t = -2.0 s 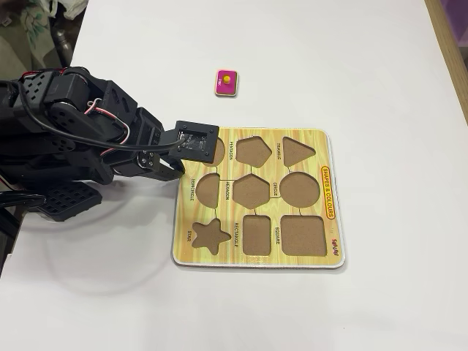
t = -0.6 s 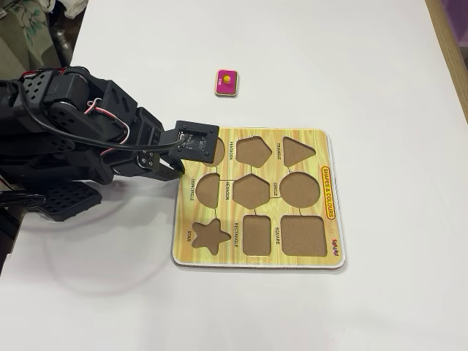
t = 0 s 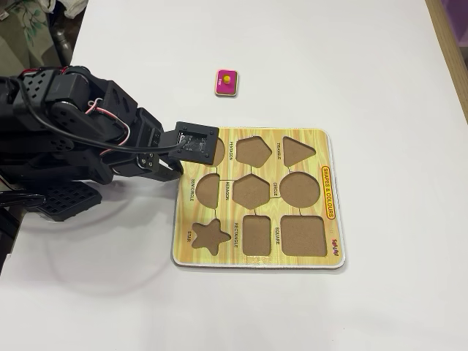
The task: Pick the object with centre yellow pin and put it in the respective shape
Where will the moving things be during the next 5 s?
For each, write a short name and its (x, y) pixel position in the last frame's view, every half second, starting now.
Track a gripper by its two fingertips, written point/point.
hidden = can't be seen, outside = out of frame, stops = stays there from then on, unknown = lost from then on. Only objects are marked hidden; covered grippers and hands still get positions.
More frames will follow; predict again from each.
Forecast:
gripper: (176, 178)/(176, 178) (176, 164)/(176, 164) (218, 123)/(218, 123) (196, 81)/(196, 81) (179, 78)/(179, 78) (209, 23)/(209, 23) (213, 41)/(223, 48) (228, 51)/(238, 59) (221, 65)/(231, 73) (230, 70)/(240, 79) (231, 71)/(241, 80)

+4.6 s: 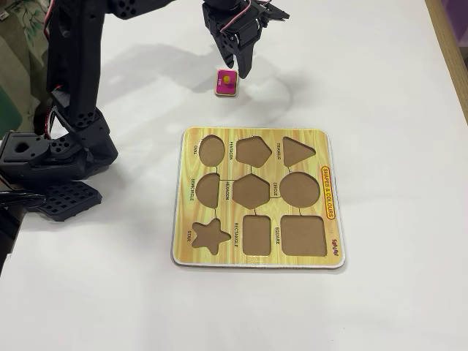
gripper: (231, 71)/(241, 80) (231, 71)/(241, 80) (231, 71)/(241, 80) (225, 75)/(235, 83) (217, 78)/(227, 86) (218, 79)/(228, 87) (222, 77)/(232, 85) (224, 76)/(230, 81) (217, 84)/(223, 88) stops

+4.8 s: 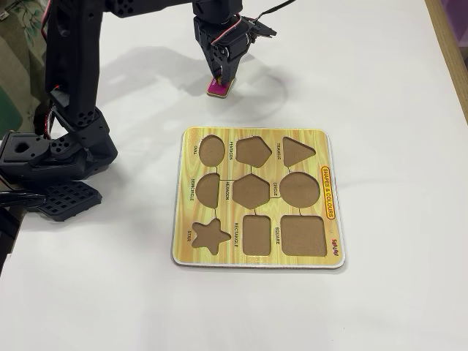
pink rectangle piece with yellow pin: (221, 84) (232, 100) (243, 116) (248, 139) (235, 185) (240, 221) (245, 257) (267, 221) (267, 222) (260, 226) (256, 228)
gripper: (217, 85)/(220, 87) (221, 86)/(225, 88) (241, 104)/(244, 108) (240, 143)/(244, 147) (227, 187)/(233, 190) (226, 236)/(231, 239) (243, 257)/(248, 261) (262, 215)/(268, 217) (260, 216)/(266, 219) (255, 219)/(260, 222) (250, 221)/(255, 224)

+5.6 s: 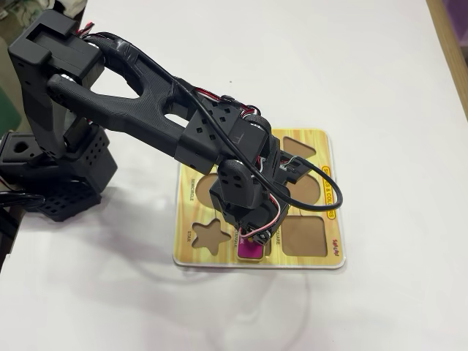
pink rectangle piece with yellow pin: (252, 241) (257, 240) (260, 233) (261, 230) (258, 231) stops
gripper: (246, 233)/(251, 236) (252, 232)/(257, 235) (254, 226)/(260, 229) (256, 223)/(261, 225) (251, 225)/(256, 227) (251, 225)/(256, 227) (250, 227)/(255, 230) (257, 225)/(288, 243) (258, 208)/(289, 227) (236, 176)/(251, 203) (226, 146)/(228, 176)

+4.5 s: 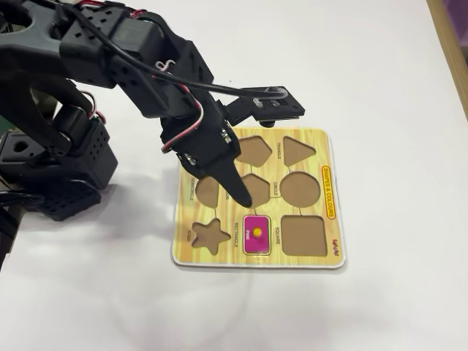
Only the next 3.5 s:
gripper: (236, 176)/(251, 203) (226, 146)/(228, 176) (211, 131)/(205, 165) (207, 129)/(201, 163) (204, 154)/(199, 184) (196, 168)/(190, 197) (185, 172)/(179, 200) (185, 172)/(179, 200)

